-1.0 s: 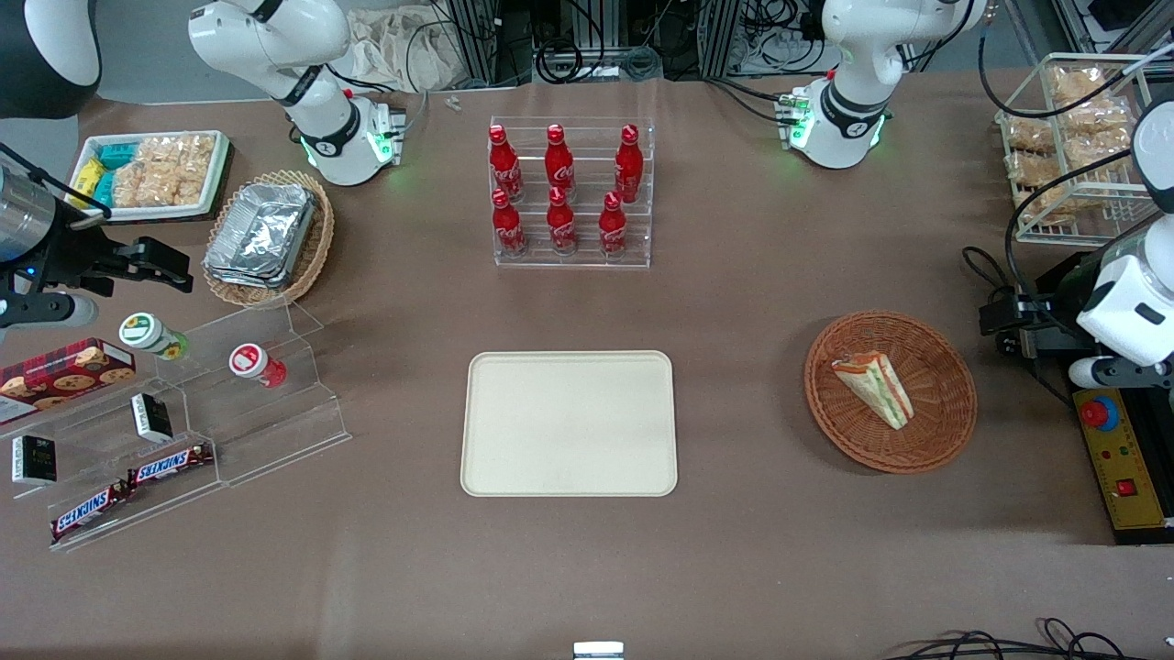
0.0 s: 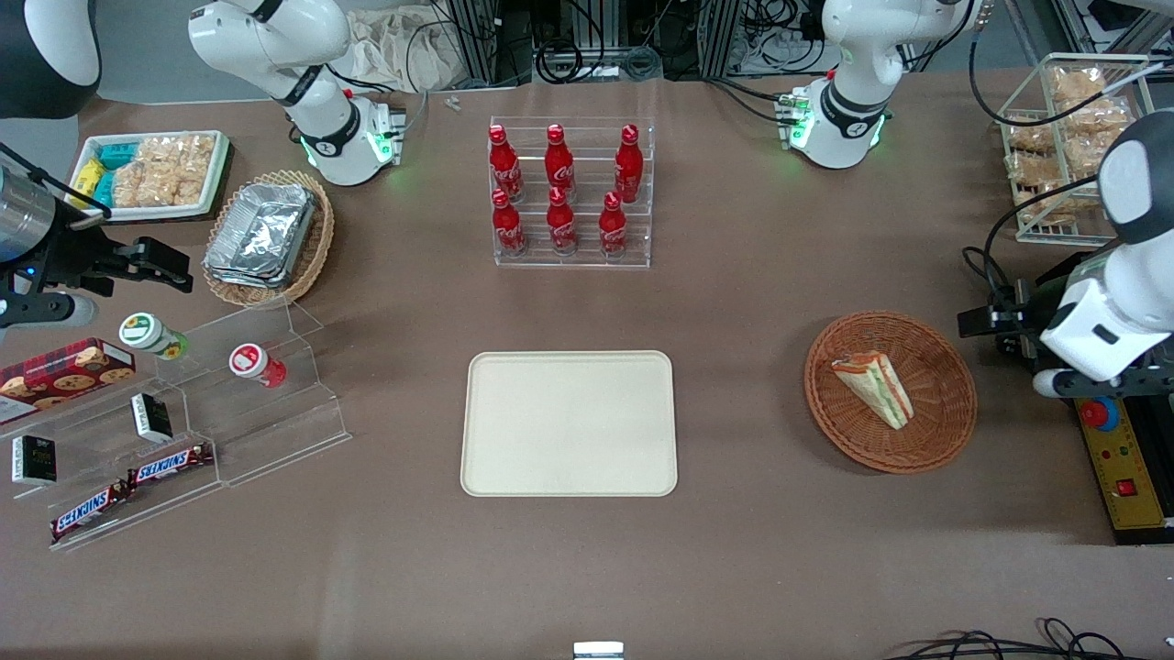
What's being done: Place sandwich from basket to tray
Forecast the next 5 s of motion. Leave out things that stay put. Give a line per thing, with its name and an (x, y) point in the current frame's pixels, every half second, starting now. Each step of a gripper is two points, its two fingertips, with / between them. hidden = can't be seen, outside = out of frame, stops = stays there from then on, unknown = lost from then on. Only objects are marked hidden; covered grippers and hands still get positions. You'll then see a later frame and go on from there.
wrapped triangular sandwich: (875, 389) (875, 389) (875, 389) (875, 389) (875, 389) (887, 372) (921, 348) (773, 353) hidden hidden hidden
gripper: (963, 339)/(1029, 336) (917, 374)/(968, 358) (896, 403)/(934, 376) (874, 413)/(907, 384) (869, 407)/(890, 389) (892, 384)/(901, 377) (927, 358)/(936, 352) (768, 358)/(778, 357) (667, 396)/(676, 397) (640, 410)/(648, 411) (630, 412)/(659, 416)

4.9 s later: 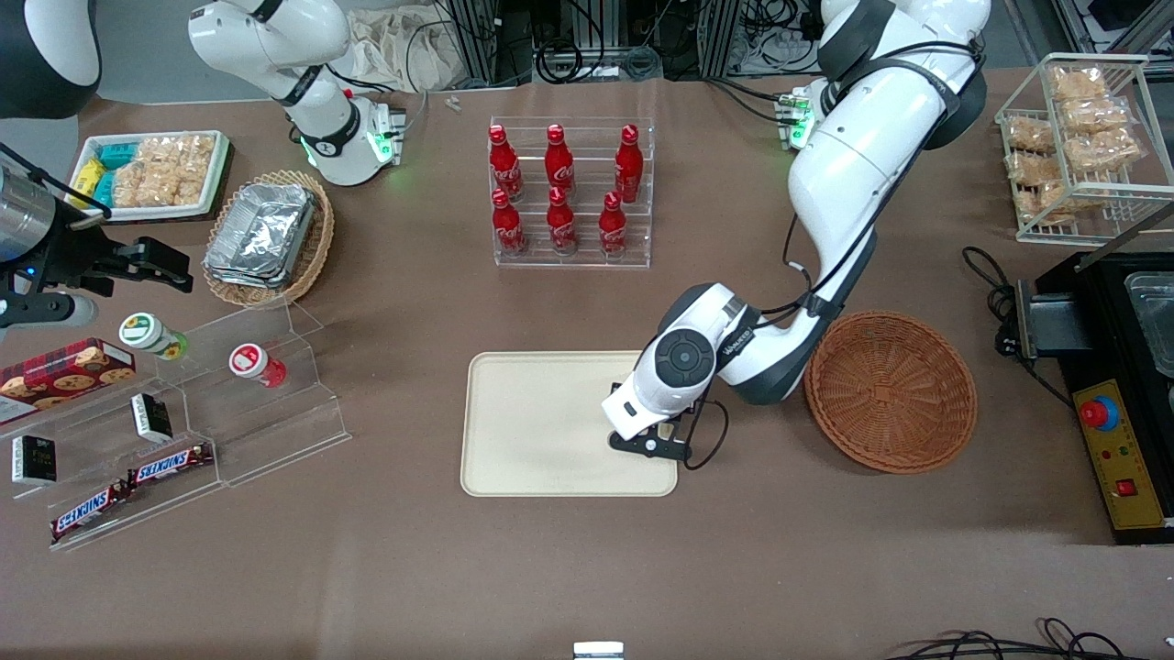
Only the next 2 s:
gripper: (634, 412)/(654, 415) (636, 407)/(689, 411) (748, 391)/(813, 389) (884, 362)/(955, 352) (931, 341)/(1007, 334)

